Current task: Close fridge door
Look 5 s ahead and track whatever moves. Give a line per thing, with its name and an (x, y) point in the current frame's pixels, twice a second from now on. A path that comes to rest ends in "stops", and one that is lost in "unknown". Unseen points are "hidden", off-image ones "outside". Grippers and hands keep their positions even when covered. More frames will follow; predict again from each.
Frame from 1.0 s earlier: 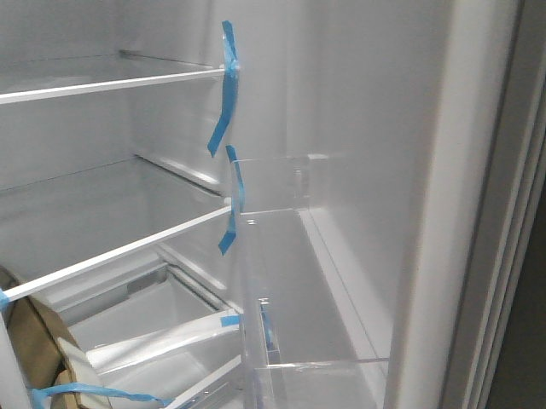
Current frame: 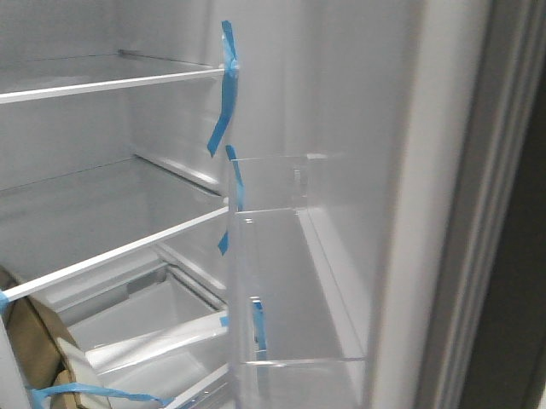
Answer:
dark grey fridge door: (401, 209) (358, 212) (282, 210) (226, 207) (191, 203) (176, 203) (172, 203) stops

